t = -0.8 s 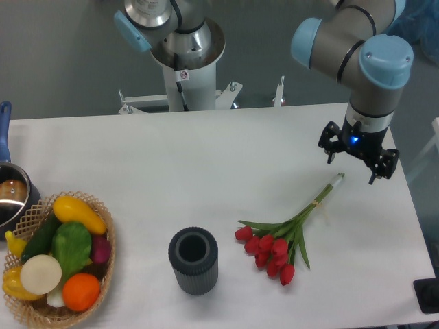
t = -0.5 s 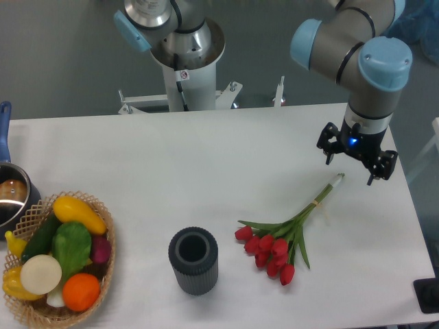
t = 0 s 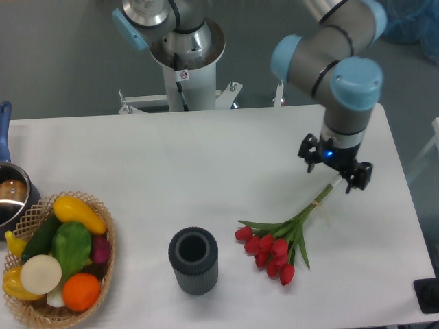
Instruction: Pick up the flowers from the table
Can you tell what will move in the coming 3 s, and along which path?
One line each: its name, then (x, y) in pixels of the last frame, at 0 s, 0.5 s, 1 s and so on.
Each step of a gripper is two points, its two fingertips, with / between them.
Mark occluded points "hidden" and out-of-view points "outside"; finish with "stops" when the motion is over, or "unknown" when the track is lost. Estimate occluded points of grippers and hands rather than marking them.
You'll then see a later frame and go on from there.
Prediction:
gripper: (346, 189)/(311, 169) (326, 195)/(294, 177) (315, 220)/(284, 201) (293, 238)/(261, 221) (295, 247)/(265, 234) (283, 237)/(283, 237) (301, 228)/(301, 228)

